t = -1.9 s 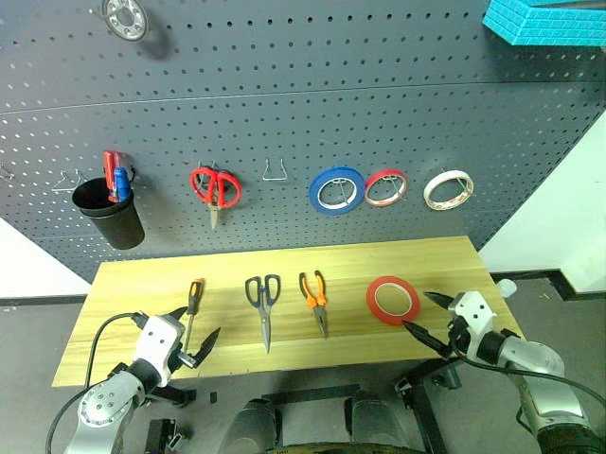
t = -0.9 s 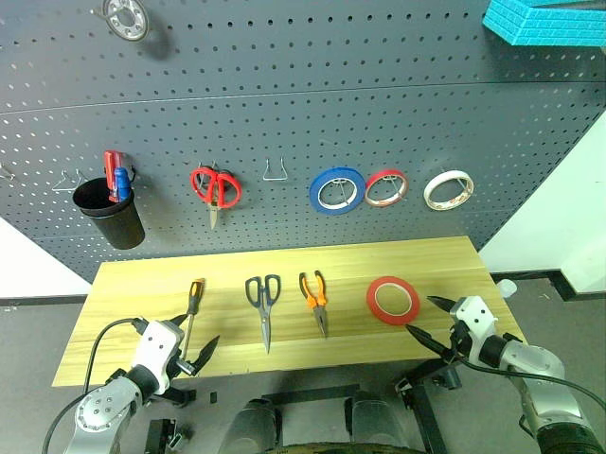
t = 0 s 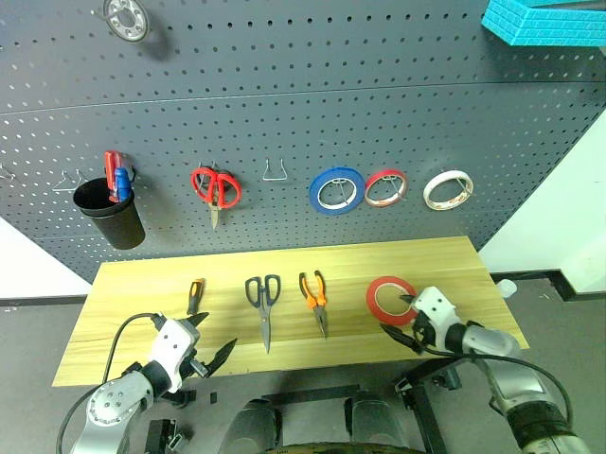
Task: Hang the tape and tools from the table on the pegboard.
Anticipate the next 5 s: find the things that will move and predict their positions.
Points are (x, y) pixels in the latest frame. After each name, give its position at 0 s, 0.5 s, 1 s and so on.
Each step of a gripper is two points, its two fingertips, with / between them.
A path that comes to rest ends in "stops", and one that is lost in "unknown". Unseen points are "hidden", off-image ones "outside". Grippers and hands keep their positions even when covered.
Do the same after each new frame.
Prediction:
red tape roll: (393, 301) (393, 301) (390, 299) (393, 302) (405, 258) (398, 211) (379, 202) (371, 200) (375, 200) (365, 199) (353, 197)
orange-handled pliers: (315, 302) (315, 302) (313, 302) (313, 302) (312, 303) (309, 303) (309, 303) (307, 303) (308, 303) (302, 303) (295, 303)
blue-handled scissors: (264, 308) (264, 308) (262, 310) (261, 310) (261, 310) (257, 312) (257, 312) (255, 313) (256, 312) (250, 314) (243, 316)
black and orange screwdriver: (192, 313) (192, 313) (189, 316) (189, 317) (188, 318) (184, 320) (183, 321) (181, 322) (182, 321) (175, 326) (168, 332)
left gripper: (209, 313)/(238, 338) (239, 309)/(260, 342) (247, 322)/(266, 356) (248, 330)/(266, 365) (258, 292)/(280, 329) (281, 244)/(307, 281) (286, 239)/(312, 275) (256, 258)/(281, 288) (218, 276)/(242, 299) (207, 279)/(230, 302) (208, 277)/(229, 302)
right gripper: (380, 323)/(400, 297) (362, 318)/(382, 295) (372, 322)/(389, 300) (384, 327)/(393, 314) (391, 286)/(397, 275) (381, 240)/(386, 229) (369, 242)/(382, 217) (370, 301)/(378, 264) (327, 298)/(342, 272) (294, 299)/(308, 276) (289, 304)/(302, 279)

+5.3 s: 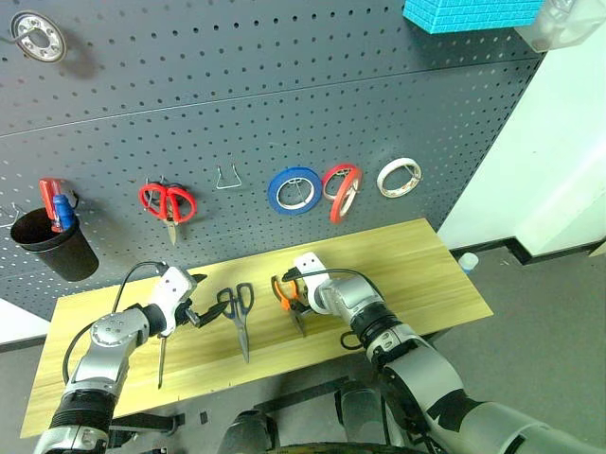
red tape roll: (346, 196) (349, 188) (350, 184) (350, 184) (353, 184) (353, 184) (346, 184) (336, 184) stops
orange-handled pliers: (291, 304) (290, 300) (294, 292) (300, 286) (270, 283) (233, 205) (204, 122) (191, 93) (190, 100) (185, 96) (177, 93)
black and orange screwdriver: (164, 335) (163, 330) (162, 328) (162, 328) (162, 327) (161, 328) (156, 332) (150, 337) stops
left gripper: (208, 275)/(229, 302) (199, 287)/(221, 313) (191, 295)/(215, 320) (188, 298)/(213, 323) (187, 294)/(211, 319) (189, 273)/(215, 299) (193, 248)/(222, 273) (194, 226)/(227, 249) (188, 216)/(223, 238) (186, 218)/(221, 241) (171, 237)/(207, 258)
right gripper: (291, 306)/(302, 281) (281, 307)/(293, 286) (283, 300)/(295, 287) (293, 293)/(303, 284) (269, 292)/(277, 281) (233, 226)/(247, 207) (203, 153)/(223, 129) (185, 122)/(210, 101) (183, 128)/(209, 109) (178, 125)/(204, 105) (171, 124)/(197, 102)

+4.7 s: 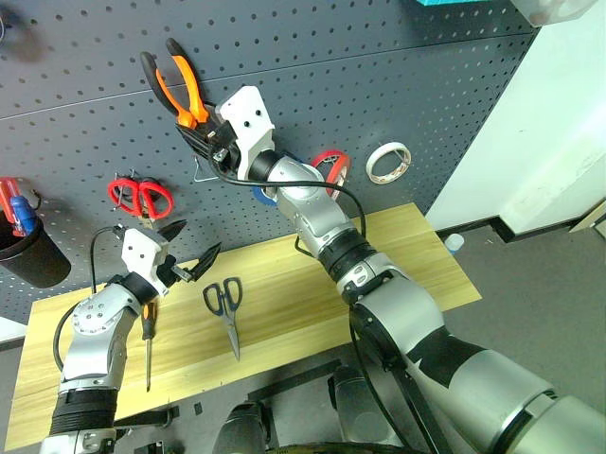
red tape roll: (335, 184) (337, 183) (340, 183) (347, 184) (349, 185) (349, 185) (348, 185) (347, 184) (348, 184) (356, 185) (369, 188)
orange-handled pliers: (183, 96) (173, 91) (161, 85) (173, 104) (190, 117) (195, 109) (202, 105) (204, 117) (216, 148) (228, 153) (244, 151)
blue-handled scissors: (227, 313) (228, 312) (230, 311) (234, 309) (236, 308) (236, 308) (236, 308) (236, 308) (236, 308) (241, 307) (249, 304)
black and orange screwdriver: (149, 339) (150, 337) (152, 334) (157, 330) (158, 327) (158, 327) (158, 327) (158, 327) (158, 327) (164, 323) (173, 316)
left gripper: (187, 220)/(222, 242) (161, 249)/(197, 269) (152, 257)/(189, 277) (145, 265)/(182, 285) (140, 262)/(178, 282) (136, 248)/(175, 268) (128, 236)/(169, 254) (131, 212)/(176, 232) (150, 193)/(196, 213) (156, 226)/(201, 241) (155, 285)/(198, 293)
right gripper: (176, 125)/(202, 104) (168, 123)/(193, 101) (156, 120)/(184, 96) (167, 133)/(193, 113) (183, 142)/(207, 124) (187, 134)/(212, 118) (192, 131)/(217, 114) (195, 142)/(219, 126) (199, 156)/(232, 123) (224, 192)/(253, 152) (264, 249)/(279, 204)

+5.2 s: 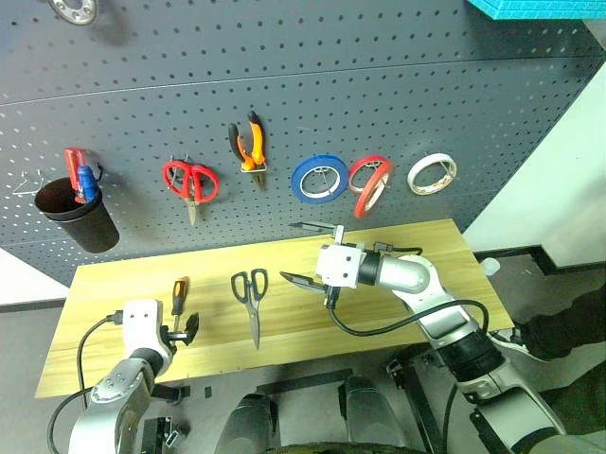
red tape roll: (374, 189) (381, 191) (381, 191) (382, 191) (382, 191) (382, 191) (382, 191) (382, 191) (382, 191) (385, 190) (388, 191)
orange-handled pliers: (250, 150) (258, 151) (258, 150) (258, 149) (258, 149) (258, 149) (258, 149) (258, 149) (258, 149) (262, 149) (267, 148)
blue-handled scissors: (252, 303) (255, 303) (254, 303) (252, 304) (252, 304) (252, 304) (252, 304) (249, 302) (242, 291) (216, 289) (164, 243)
left gripper: (154, 309)/(197, 314) (179, 316)/(221, 320) (199, 310)/(240, 314) (220, 305)/(259, 308) (224, 303)/(260, 305) (227, 299)/(262, 302) (235, 303)/(263, 305) (244, 304)/(253, 305) (236, 298)/(243, 300) (212, 299)/(220, 300) (170, 253)/(178, 254)
right gripper: (279, 272)/(289, 224) (305, 289)/(311, 243) (325, 304)/(329, 258) (345, 320)/(347, 274) (348, 319)/(351, 275) (348, 316)/(352, 271) (349, 316)/(353, 272) (351, 318)/(356, 275) (352, 316)/(358, 273) (352, 315)/(357, 272) (351, 312)/(355, 269)

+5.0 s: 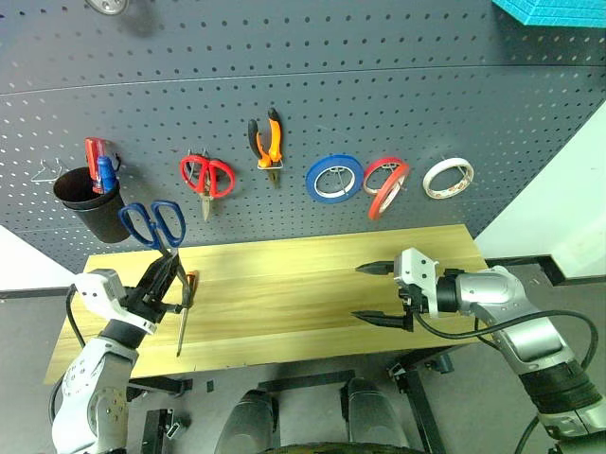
blue-handled scissors: (164, 243) (163, 214) (166, 204) (181, 204) (188, 200) (195, 198) (197, 198) (193, 198) (182, 198) (184, 197) (192, 197)
black and orange screwdriver: (186, 308) (185, 308) (185, 308) (185, 308) (184, 309) (182, 310) (181, 310) (180, 311) (177, 311) (164, 294) (128, 214)
left gripper: (170, 253)/(178, 254) (176, 229)/(183, 231) (180, 219)/(187, 221) (192, 217)/(199, 219) (190, 218)/(204, 219) (171, 245)/(201, 246) (150, 292)/(190, 294) (160, 293)/(192, 295) (172, 296)/(184, 298) (162, 277)/(174, 278) (126, 201)/(138, 202)
right gripper: (351, 312)/(355, 269) (341, 272)/(347, 225) (334, 257)/(339, 209) (334, 255)/(338, 208) (333, 257)/(338, 209) (328, 269)/(336, 221) (323, 288)/(333, 244) (330, 300)/(336, 254) (331, 302)/(338, 255) (335, 285)/(341, 238) (339, 231)/(344, 181)

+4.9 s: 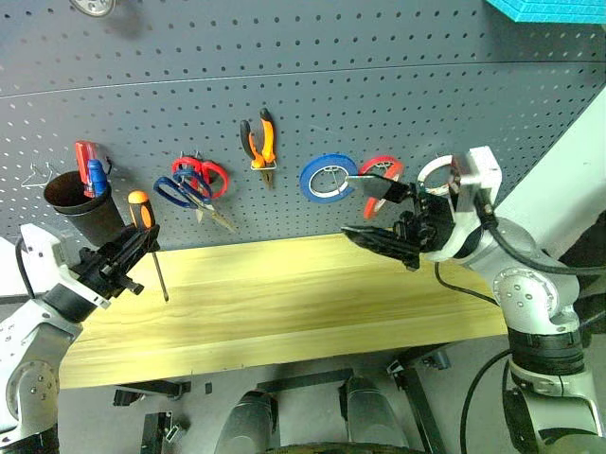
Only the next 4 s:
red tape roll: (383, 190) (381, 190) (381, 190) (381, 190) (381, 190) (382, 191) (379, 194) (374, 199) (375, 201)
orange-handled pliers: (259, 149) (258, 149) (257, 149) (258, 149) (258, 149) (260, 149) (260, 154) (260, 162) (261, 165)
blue-handled scissors: (191, 197) (197, 198) (181, 199) (178, 198) (187, 197) (195, 197) (184, 201) (190, 208) (200, 211)
black and orange screwdriver: (149, 237) (45, 118) (0, 98) (8, 142) (72, 192) (86, 196) (91, 200) (99, 207) (103, 208)
left gripper: (147, 225)/(159, 226) (44, 106)/(54, 108) (0, 83)/(0, 85) (4, 123)/(14, 125) (7, 131)/(55, 138) (106, 216)/(146, 236) (147, 283)/(183, 303) (175, 307)/(208, 329) (176, 315)/(208, 337)
right gripper: (341, 228)/(346, 179) (330, 244)/(336, 191) (326, 254)/(332, 202) (327, 256)/(332, 204) (328, 258)/(334, 207) (341, 273)/(350, 225) (378, 295)/(395, 259) (405, 314)/(425, 282) (405, 311)/(426, 280)

